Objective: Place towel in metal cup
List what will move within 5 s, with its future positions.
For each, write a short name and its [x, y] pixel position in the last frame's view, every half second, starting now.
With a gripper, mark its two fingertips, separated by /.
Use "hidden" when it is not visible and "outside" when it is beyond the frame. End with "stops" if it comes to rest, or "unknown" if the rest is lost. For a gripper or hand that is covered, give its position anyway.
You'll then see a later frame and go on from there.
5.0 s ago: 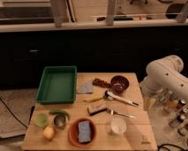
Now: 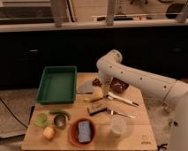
robot's right gripper: [104, 95]/[99, 78] [103, 93]/[96, 77] [102, 92]/[94, 76] [102, 92]/[93, 77] [102, 92]/[93, 78] [103, 92]/[93, 78] [100, 91]/[90, 78] [98, 90]/[87, 77] [94, 91]/[84, 79] [91, 93]/[83, 80] [91, 94]/[84, 81]

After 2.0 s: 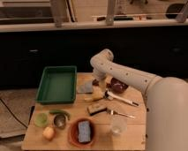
gray towel: [86, 88] [86, 88] [86, 88] [86, 88] [86, 88] [86, 88] [86, 88] [85, 89] [84, 89] [82, 90] [80, 90]
robot's right gripper: [102, 92]/[93, 78] [103, 92]/[93, 78] [100, 91]/[90, 78] [98, 90]/[87, 77] [94, 91]/[84, 79] [91, 93]/[83, 80] [91, 94]/[84, 81] [90, 93]/[86, 85] [88, 89]/[88, 88] [88, 88]/[88, 88] [88, 84]/[87, 83]

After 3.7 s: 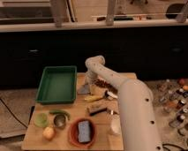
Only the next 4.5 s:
gray towel: [85, 89] [83, 89] [81, 90] [79, 90] [78, 91] [76, 91] [74, 91] [72, 92] [70, 92] [69, 93]
robot's right gripper: [89, 92]/[86, 87] [88, 89]/[88, 88] [88, 87]/[88, 86] [86, 82]/[86, 81] [85, 81]/[84, 81] [82, 83]/[81, 82] [79, 84]/[78, 84] [76, 86]/[75, 85] [72, 88]/[71, 87] [69, 90]/[68, 90]

